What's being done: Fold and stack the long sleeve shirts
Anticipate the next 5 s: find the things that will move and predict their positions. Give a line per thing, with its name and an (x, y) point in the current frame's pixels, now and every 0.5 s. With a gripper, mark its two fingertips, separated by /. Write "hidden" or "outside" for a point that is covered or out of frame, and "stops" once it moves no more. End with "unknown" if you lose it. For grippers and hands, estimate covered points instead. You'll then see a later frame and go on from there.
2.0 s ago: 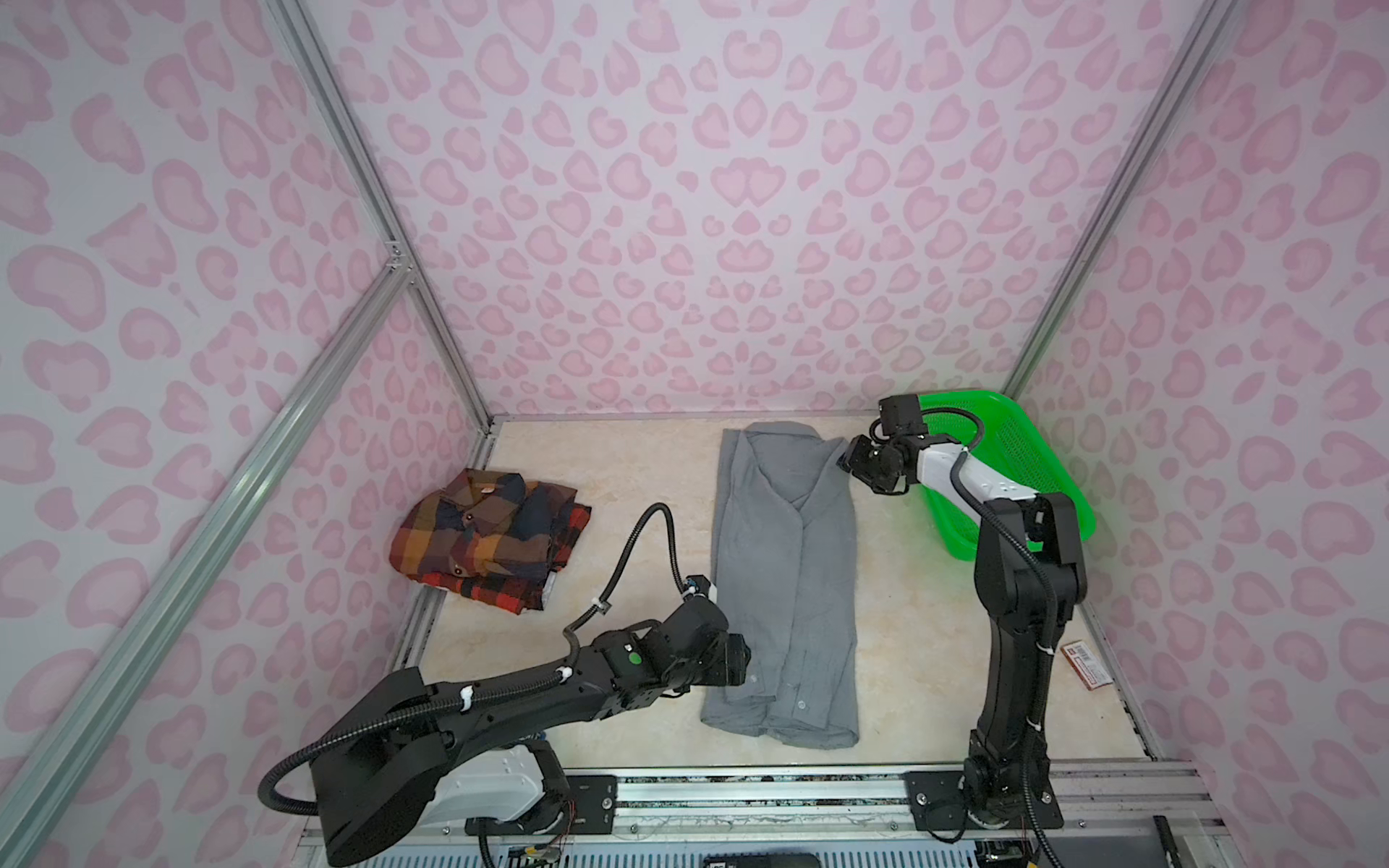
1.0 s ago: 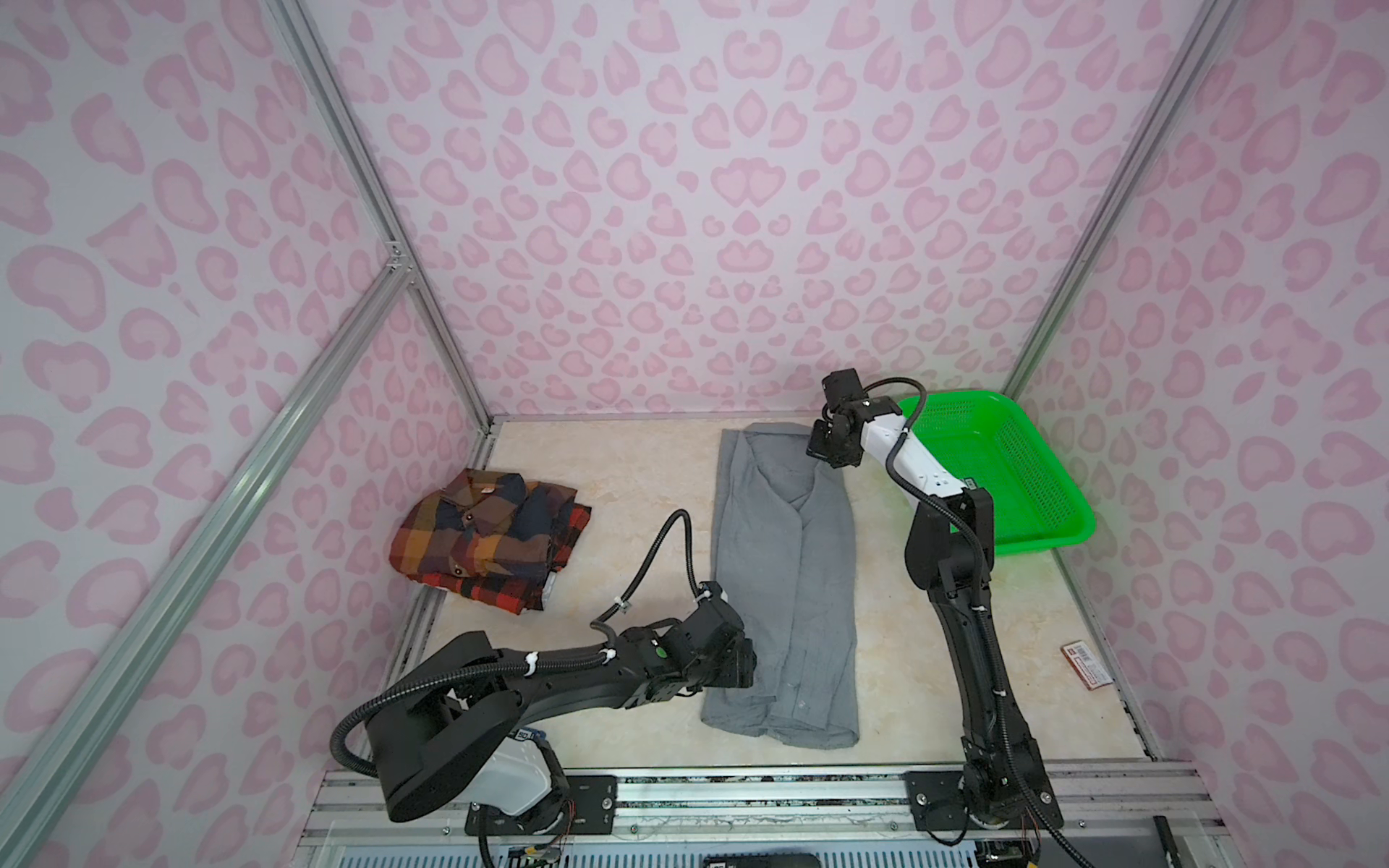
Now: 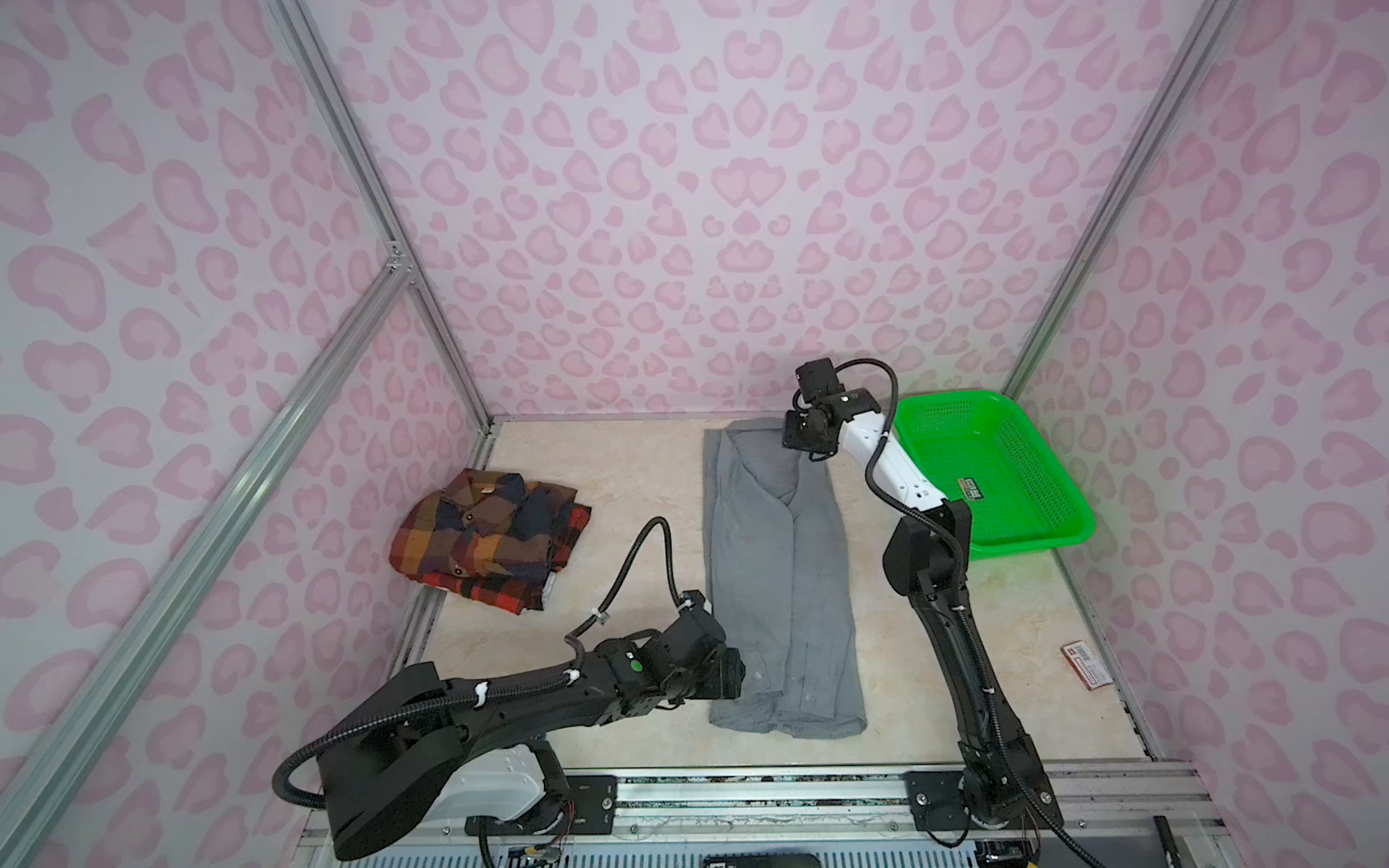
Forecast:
grey long sleeve shirt: (779, 582) (779, 582) (779, 582) (779, 582) (779, 582) (778, 584) (777, 584) (777, 577) (775, 565) (775, 556) (775, 549)
robot's left gripper: (698, 672)/(743, 671) (684, 666)/(737, 668) (688, 682)/(735, 682) (709, 681)/(748, 680) (727, 689)/(752, 689) (734, 698)/(737, 698) (737, 689)/(739, 689) (745, 663)/(747, 662) (746, 628)/(747, 627) (732, 626)/(733, 625) (730, 620)/(731, 619)
robot's right gripper: (786, 437)/(807, 440) (817, 474)/(848, 480) (842, 638)/(872, 644) (842, 687)/(870, 694) (819, 684)/(837, 691) (826, 691)/(828, 692) (832, 688)/(833, 688) (830, 658)/(830, 658) (829, 626)/(830, 626) (826, 611)/(827, 612) (822, 602)/(823, 603)

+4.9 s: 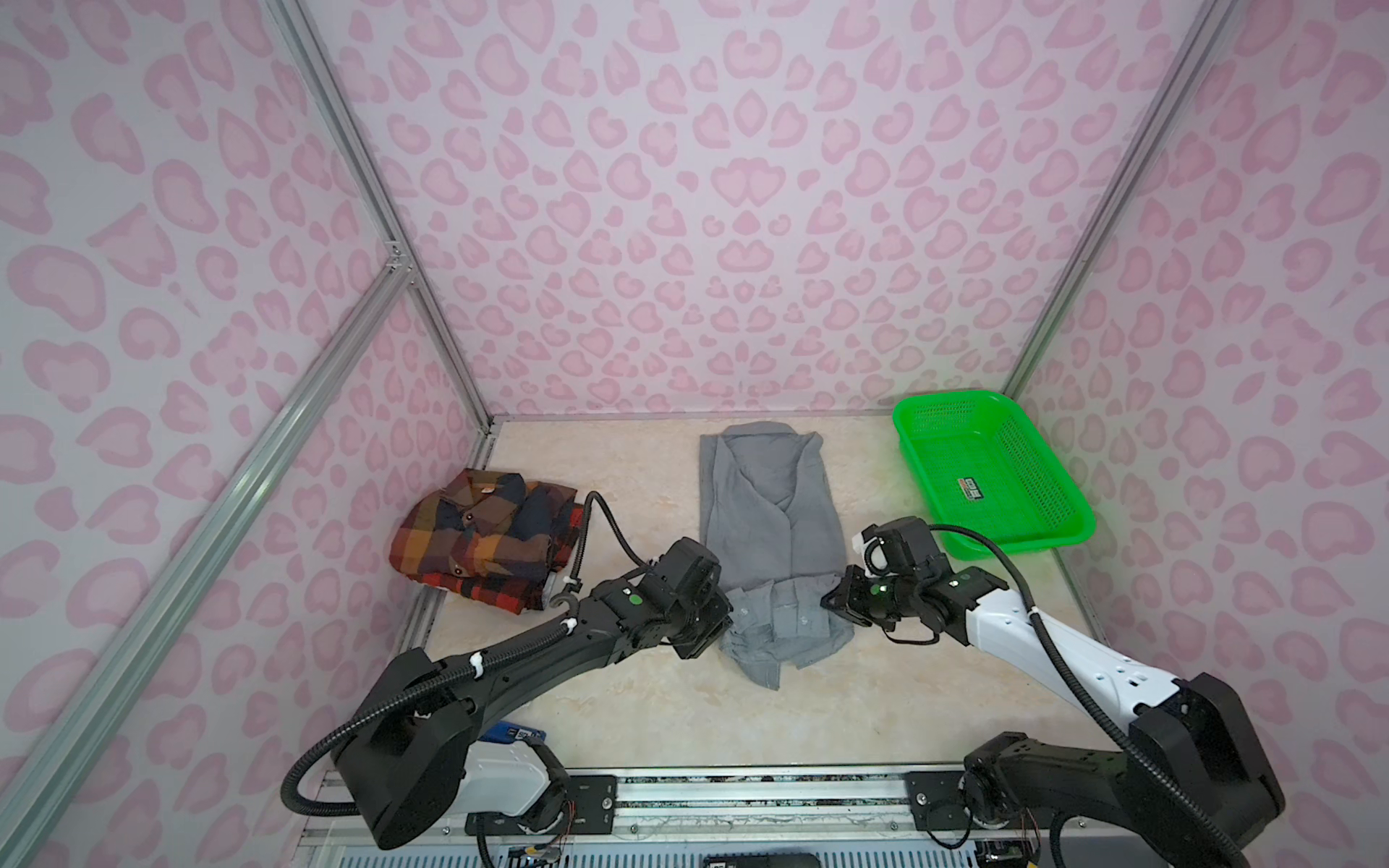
grey long sleeve shirt: (775, 551) (775, 542) (780, 557) (784, 571) (788, 577) (788, 571) (788, 567) (786, 560) (786, 551) stops
robot's left gripper: (729, 623)/(731, 621) (738, 604)/(740, 603) (736, 623)/(738, 621) (742, 652)/(743, 651) (740, 645)/(741, 644) (745, 634)/(746, 633) (743, 632)/(745, 631) (743, 617)/(744, 616) (734, 601)/(752, 587) (727, 583)/(751, 562) (731, 562)/(754, 540)
robot's right gripper: (823, 602)/(824, 603) (823, 589)/(823, 589) (836, 606)/(837, 606) (846, 645)/(847, 646) (850, 648)/(851, 649) (858, 641)/(859, 641) (854, 633)/(855, 633) (844, 620)/(844, 620) (835, 596)/(844, 603) (835, 566)/(849, 578) (842, 546)/(856, 559)

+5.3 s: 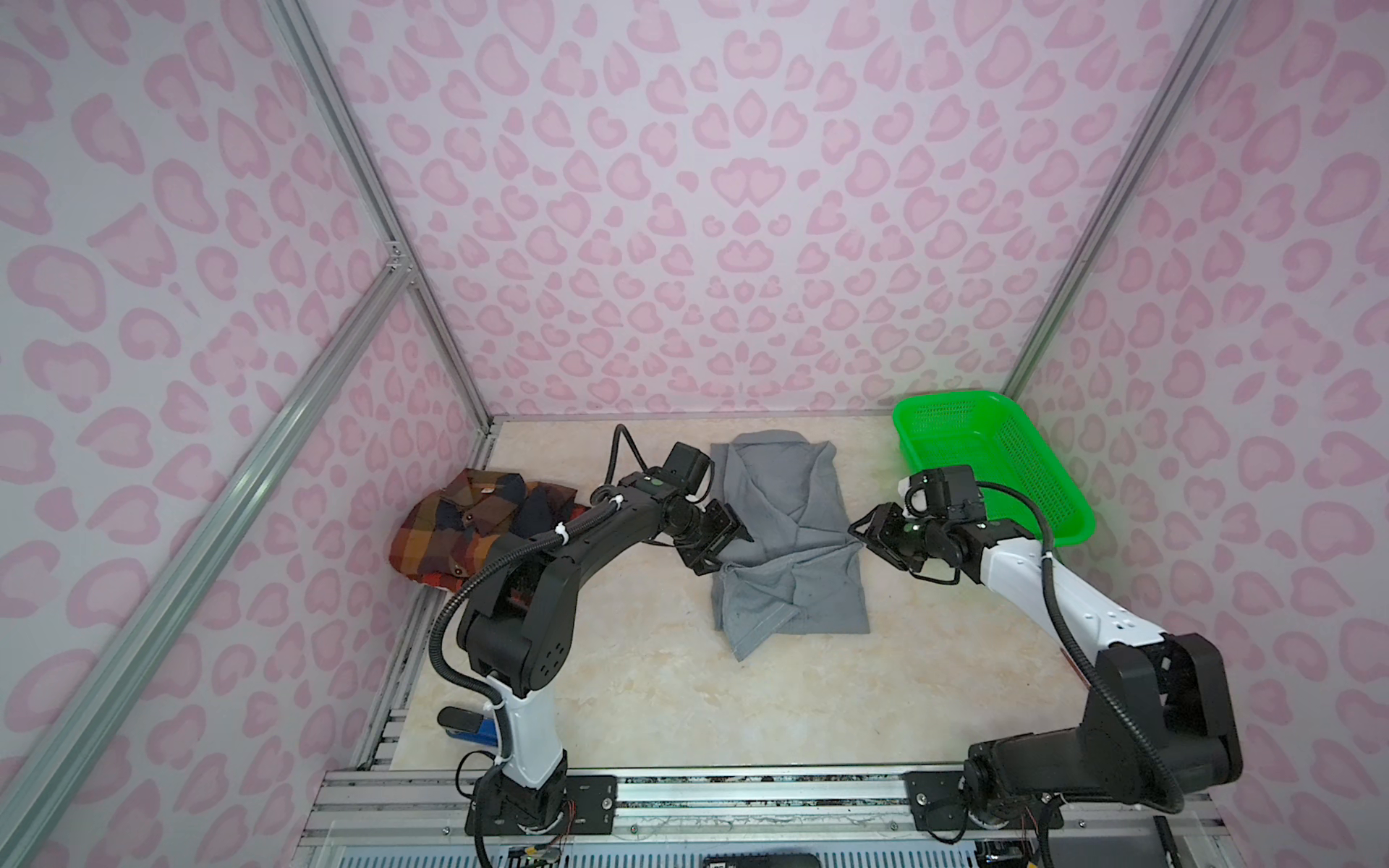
grey long sleeve shirt: (784, 540) (784, 536) (784, 536) (784, 536) (784, 536) (784, 536) (784, 536) (771, 555) (768, 579) stops
robot's left gripper: (726, 565)/(752, 539) (714, 544)/(740, 514) (682, 531)/(710, 502) (656, 579)/(687, 552) (657, 592)/(688, 566) (696, 584)/(727, 562) (724, 578)/(754, 557) (705, 622)/(735, 601) (672, 657)/(706, 635) (672, 670)/(709, 651) (688, 672)/(723, 655)
robot's right gripper: (850, 529)/(867, 543) (825, 534)/(848, 541) (779, 609)/(800, 606) (737, 643)/(754, 635) (740, 557)/(755, 556) (792, 543)/(806, 546) (806, 550)/(818, 555) (784, 590)/(796, 593) (792, 592)/(816, 596) (838, 649)/(878, 660) (831, 665)/(865, 678)

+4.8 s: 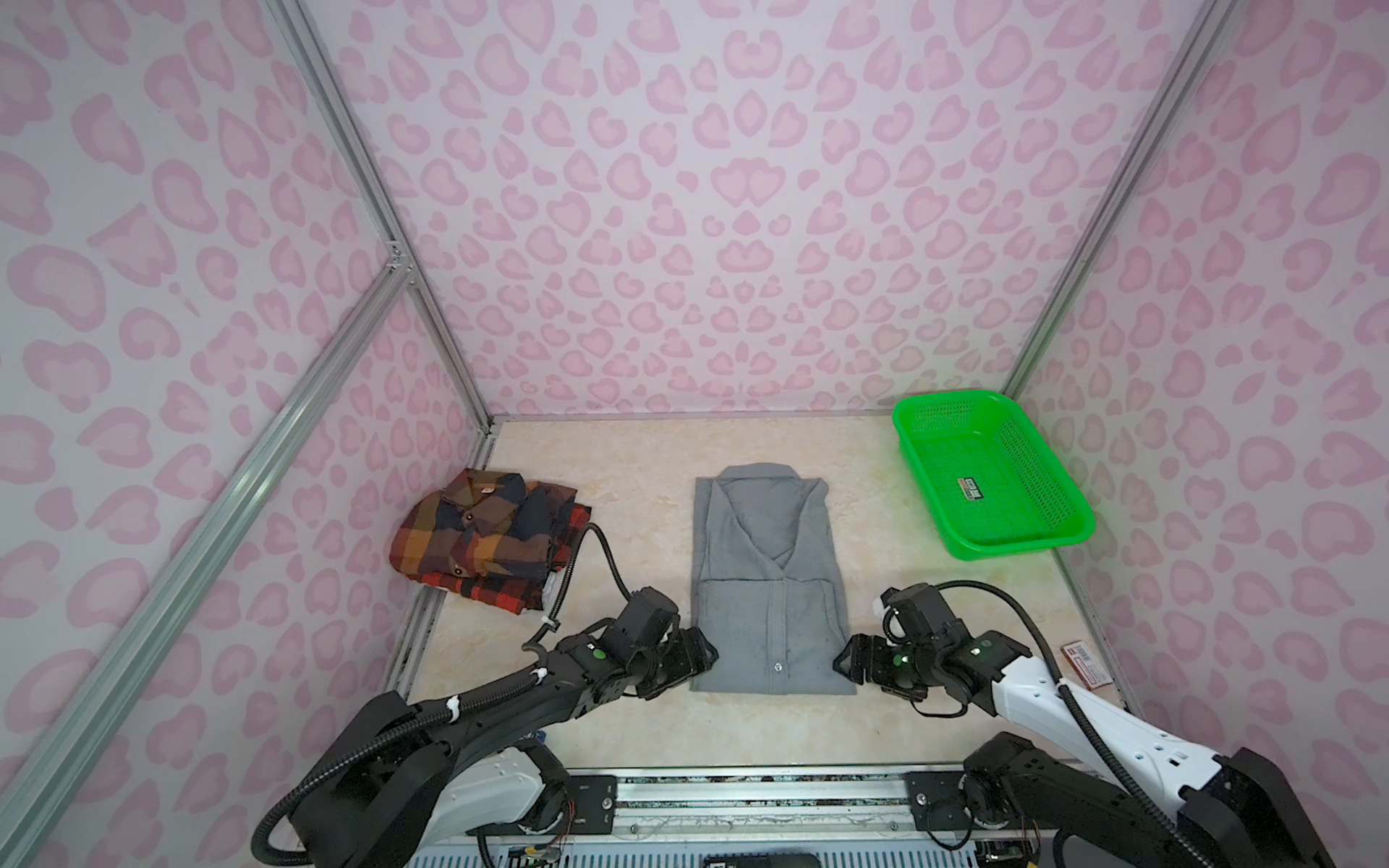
grey long sleeve shirt: (768, 584) (768, 584) (751, 582) (738, 578) (728, 574) (731, 571) (738, 577) (735, 613) (734, 625) stops
robot's left gripper: (680, 674)/(716, 655) (686, 672)/(721, 654) (655, 643)/(692, 622) (626, 666)/(664, 640) (665, 627)/(701, 605) (662, 624)/(699, 605) (641, 608)/(681, 590) (611, 613)/(652, 597) (593, 641)/(643, 623) (575, 646)/(628, 625) (591, 642)/(640, 621)
robot's right gripper: (835, 666)/(872, 678) (834, 655)/(870, 664) (779, 697)/(810, 695) (703, 687)/(734, 677) (762, 527)/(790, 531) (777, 494)/(802, 499) (811, 527)/(836, 534) (820, 642)/(846, 649) (843, 609)/(874, 615) (821, 610)/(851, 611) (780, 616)/(806, 611)

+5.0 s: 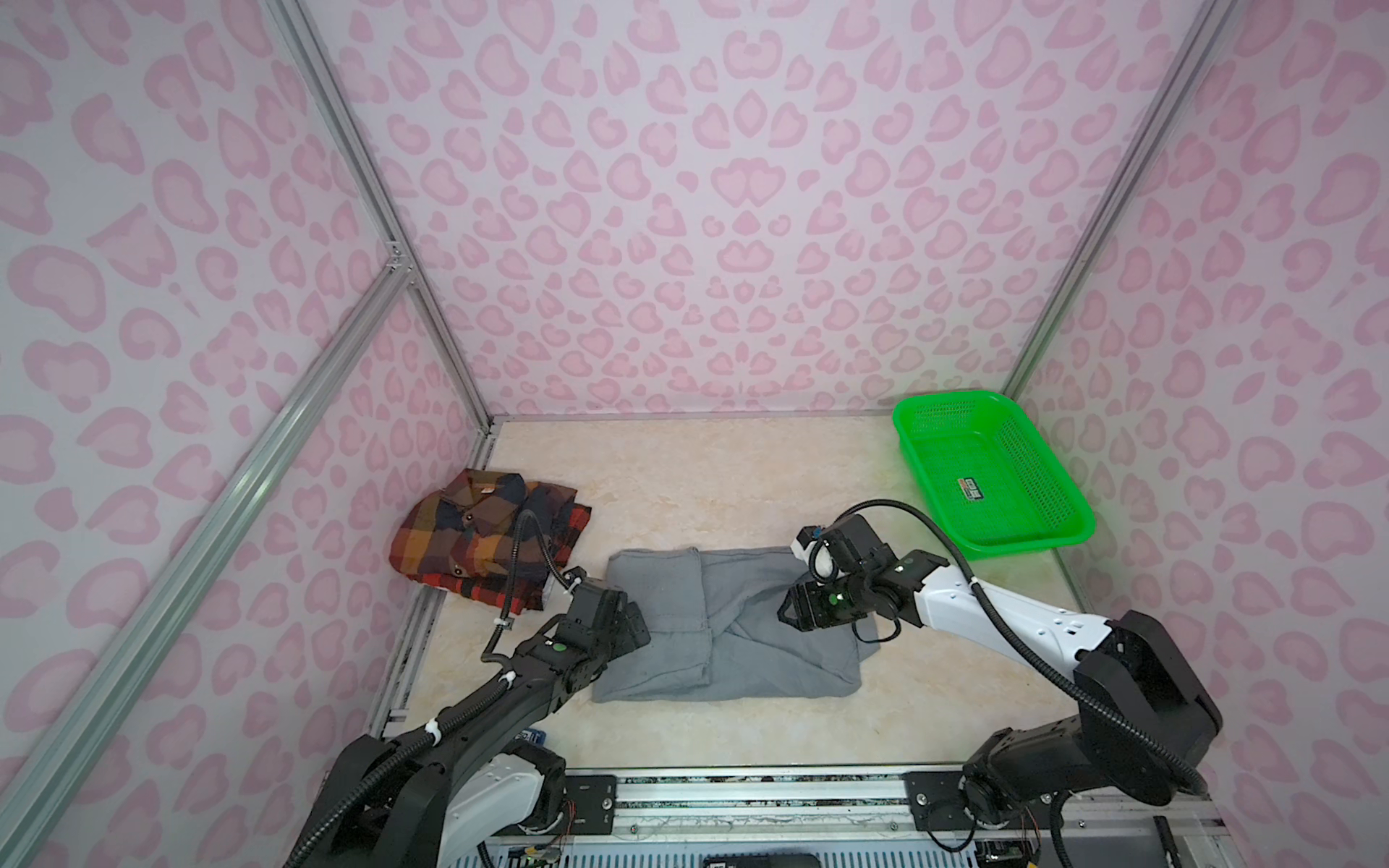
robot's left gripper: (591, 642)/(640, 621) (609, 634)/(650, 618) (621, 635)/(651, 623) (632, 627)/(646, 622) (640, 602)/(642, 602) (632, 588)/(634, 587) (634, 581)/(636, 580) (644, 578)/(646, 578) (654, 575)/(656, 574) (674, 571)/(677, 571) (710, 574)/(712, 575)
robot's right gripper: (780, 616)/(806, 611) (749, 597)/(772, 592) (722, 610)/(743, 605) (717, 613)/(736, 609) (721, 616)/(740, 611) (742, 613)/(761, 609) (717, 603)/(738, 603) (677, 614)/(699, 616) (735, 581)/(757, 585) (790, 618)/(811, 623) (785, 613)/(804, 620)

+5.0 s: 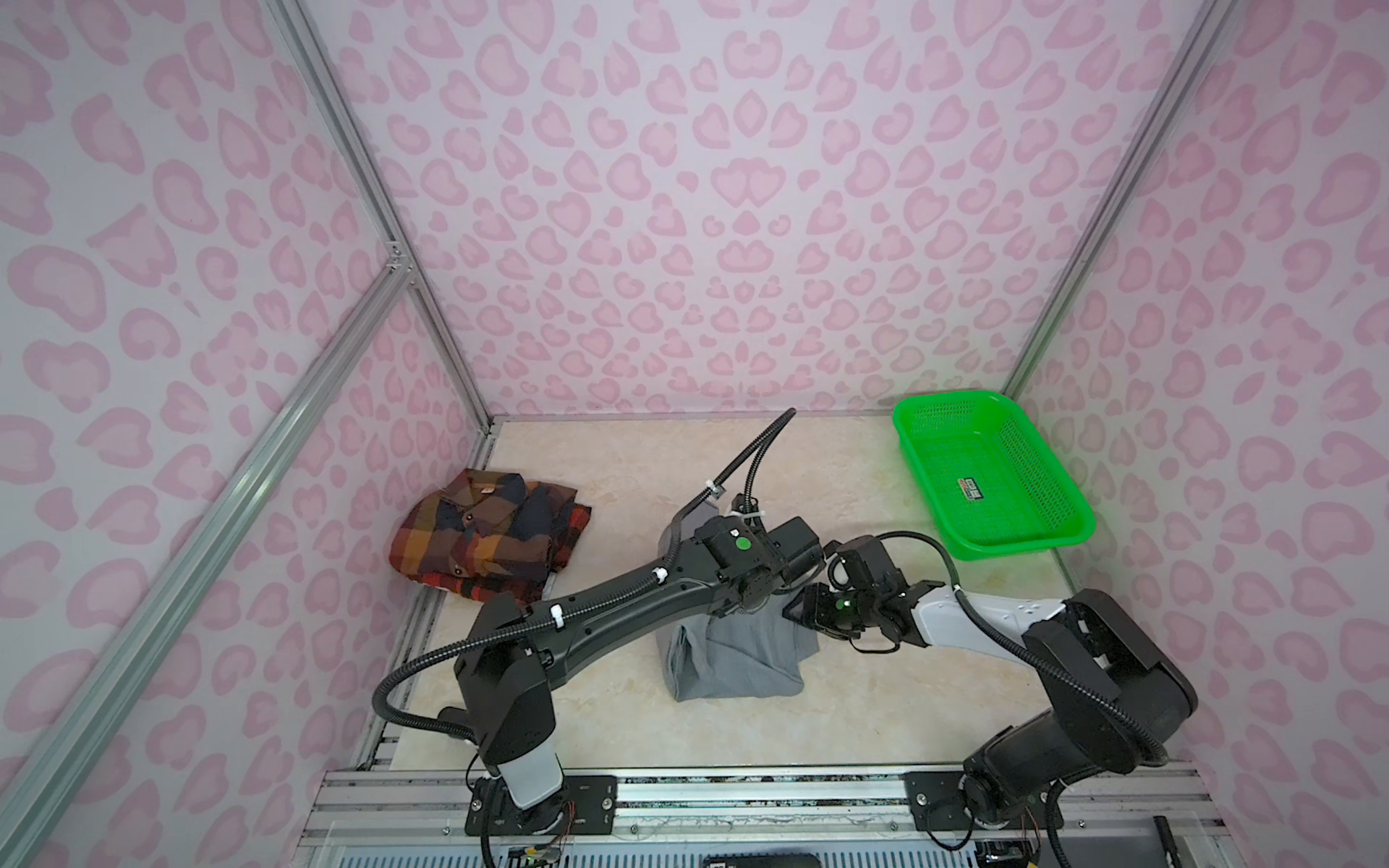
grey long sleeve shirt: (734, 612) (737, 610) (747, 614) (752, 618) (753, 618) (755, 619) (766, 623) (784, 632) (807, 644) stops
robot's left gripper: (710, 574)/(712, 575) (730, 578)/(732, 579) (754, 584)/(756, 585) (768, 598)/(783, 604) (764, 576)/(794, 585) (678, 593)/(709, 598) (692, 606)/(722, 610) (720, 615)/(748, 621) (776, 636)/(805, 642) (803, 656)/(830, 664) (819, 635)/(847, 645)
robot's right gripper: (785, 613)/(804, 620) (783, 608)/(801, 616) (798, 611)/(818, 621) (826, 596)/(844, 610) (820, 603)/(839, 616) (784, 605)/(804, 613) (792, 603)/(792, 603) (824, 632)/(825, 632) (848, 645)/(849, 645) (858, 635)/(868, 642) (861, 590)/(870, 596)

